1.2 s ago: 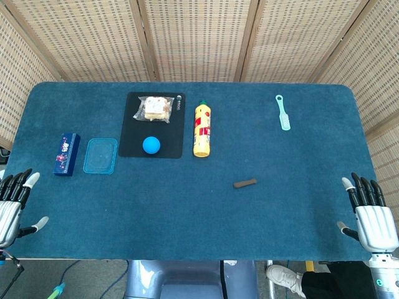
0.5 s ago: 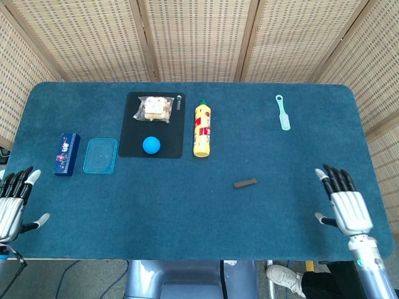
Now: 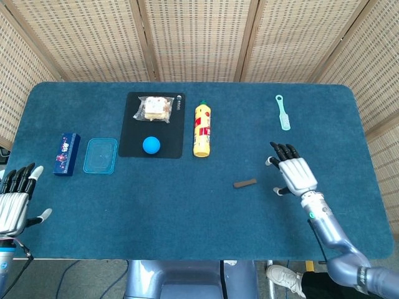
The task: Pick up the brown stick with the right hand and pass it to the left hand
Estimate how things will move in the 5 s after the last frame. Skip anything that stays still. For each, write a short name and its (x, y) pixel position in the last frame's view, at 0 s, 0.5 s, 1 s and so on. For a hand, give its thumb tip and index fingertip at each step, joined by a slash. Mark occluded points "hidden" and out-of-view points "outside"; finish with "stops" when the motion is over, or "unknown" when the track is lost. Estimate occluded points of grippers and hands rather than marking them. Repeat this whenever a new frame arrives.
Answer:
brown stick: (245, 183) (245, 183) (245, 183) (245, 184) (247, 183) (238, 180) (207, 179) (188, 187) stops
left robot hand: (51, 210)/(42, 167) (53, 209)/(45, 167) (54, 210)/(47, 167) (54, 211)/(48, 168) (55, 211)/(48, 168) (70, 204)/(71, 162) (119, 197)/(133, 162) (163, 191)/(179, 173) (170, 190)/(184, 178) (172, 191)/(183, 180) (179, 192)/(188, 184)
right robot hand: (274, 189)/(267, 164) (260, 189)/(255, 172) (254, 187)/(250, 176) (252, 186)/(249, 179) (253, 185)/(251, 180) (244, 183)/(242, 177) (213, 182)/(212, 176) (194, 190)/(192, 184) stops

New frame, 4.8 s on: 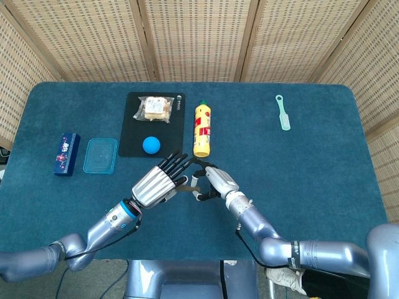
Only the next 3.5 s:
brown stick: (188, 188) (190, 188) (192, 188) (192, 188) (193, 187) (194, 186) (192, 181) (173, 168)
left robot hand: (176, 191)/(186, 181) (183, 194)/(191, 187) (184, 193)/(193, 186) (186, 192)/(194, 185) (187, 190)/(194, 185) (188, 186)/(193, 182) (185, 181)/(190, 176) (165, 168)/(169, 163)
right robot hand: (195, 192)/(193, 186) (196, 192)/(194, 186) (198, 191)/(196, 186) (198, 192)/(197, 186) (199, 191)/(197, 185) (200, 190)/(199, 185) (204, 187)/(203, 181) (216, 181)/(215, 176)

